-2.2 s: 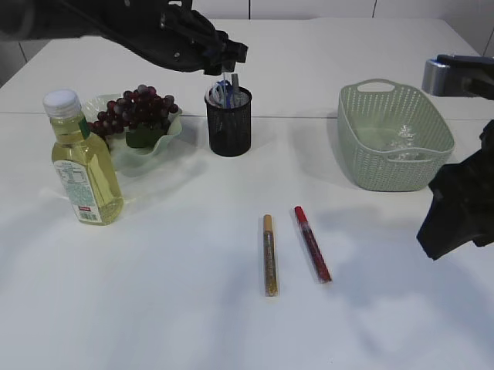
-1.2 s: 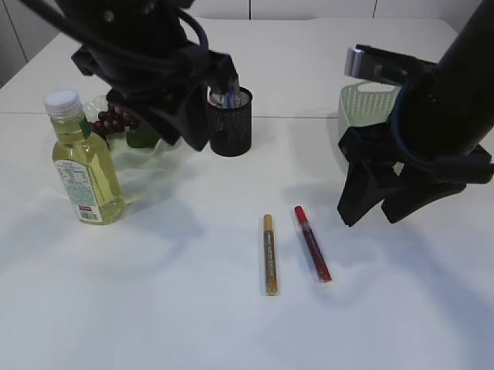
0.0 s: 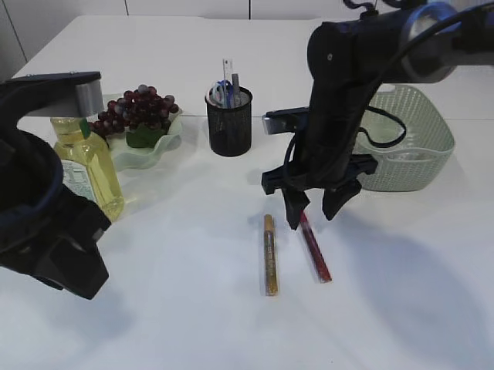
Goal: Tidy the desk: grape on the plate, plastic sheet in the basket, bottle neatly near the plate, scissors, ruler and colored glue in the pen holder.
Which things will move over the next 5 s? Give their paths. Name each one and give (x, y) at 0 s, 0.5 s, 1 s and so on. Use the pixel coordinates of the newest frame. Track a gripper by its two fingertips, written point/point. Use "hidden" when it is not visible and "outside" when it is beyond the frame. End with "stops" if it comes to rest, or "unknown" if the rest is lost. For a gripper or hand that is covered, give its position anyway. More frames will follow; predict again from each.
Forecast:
red glitter glue pen: (313, 244) (313, 244) (313, 244) (313, 244) (313, 235) (313, 222) (303, 187) (277, 111) (250, 45) (233, 48) (232, 65)
robot's left gripper: (71, 280)/(95, 286) (71, 277)/(94, 284) (71, 277)/(94, 283) (71, 276)/(93, 283) (71, 276)/(94, 282) (78, 269)/(100, 275) (88, 256)/(110, 262) (79, 248)/(101, 254) (65, 229)/(86, 238) (55, 217)/(76, 227) (54, 216)/(75, 226)
robot's right gripper: (292, 224)/(323, 216) (293, 237)/(323, 228) (295, 247)/(322, 238) (297, 249)/(320, 241) (304, 247)/(313, 244) (309, 249)/(318, 246) (294, 190)/(303, 186) (264, 113)/(274, 110) (239, 43)/(249, 40) (221, 45)/(230, 43) (224, 56)/(233, 54)

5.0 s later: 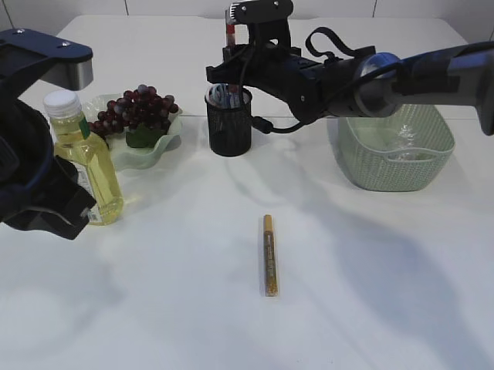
red glitter glue pen: (232, 66) (233, 69) (233, 67) (232, 114) stops
robot's left gripper: (54, 216)/(75, 226) (54, 216)/(74, 226) (54, 216)/(74, 226) (54, 216)/(74, 226) (55, 217)/(76, 227) (50, 244)/(72, 254) (45, 269)/(68, 277) (43, 270)/(67, 276) (41, 270)/(65, 277) (36, 267)/(61, 274) (35, 266)/(59, 273)
robot's right gripper: (224, 56)/(233, 54) (226, 60)/(235, 58) (226, 56)/(234, 54) (222, 58)/(237, 53) (231, 44)/(248, 39) (262, 90)/(283, 89) (273, 133)/(296, 133) (275, 192)/(299, 192) (259, 220)/(285, 219) (251, 229)/(276, 227) (254, 241)/(278, 239)

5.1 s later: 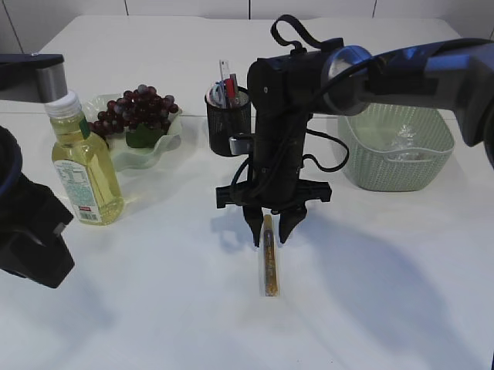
gold glitter glue pen: (269, 255) (269, 255) (269, 255) (270, 254) (271, 245) (268, 212) (264, 164) (262, 79) (236, 28) (233, 36) (234, 49)
robot's left gripper: (35, 266)/(59, 273) (35, 266)/(58, 273) (35, 266)/(58, 273) (34, 265)/(58, 273) (35, 266)/(59, 274) (36, 267)/(59, 274) (37, 265)/(61, 272) (44, 259)/(68, 265) (54, 250)/(77, 256) (64, 237)/(88, 243) (65, 234)/(88, 239)
robot's right gripper: (255, 243)/(278, 240) (255, 250)/(278, 248) (255, 255)/(277, 253) (261, 254)/(272, 253) (263, 253)/(274, 251) (246, 194)/(256, 190) (254, 175)/(264, 169) (253, 84)/(264, 80) (222, 11)/(233, 8) (226, 39)/(235, 37) (224, 54)/(233, 52)

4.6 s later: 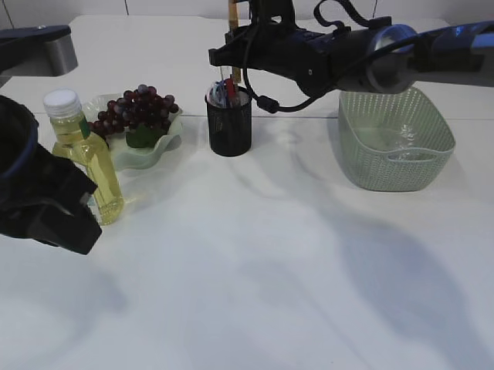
gold glitter glue pen: (235, 40) (234, 52) (235, 71) (239, 117) stops
robot's left gripper: (66, 235)/(89, 240) (65, 234)/(88, 239) (65, 233)/(89, 239) (65, 233)/(88, 239) (74, 223)/(97, 228) (15, 94)/(37, 98) outside stops
robot's right gripper: (225, 43)/(234, 40) (224, 54)/(233, 52) (224, 50)/(237, 46) (227, 56)/(243, 52) outside (339, 16)/(373, 8) outside outside outside stops

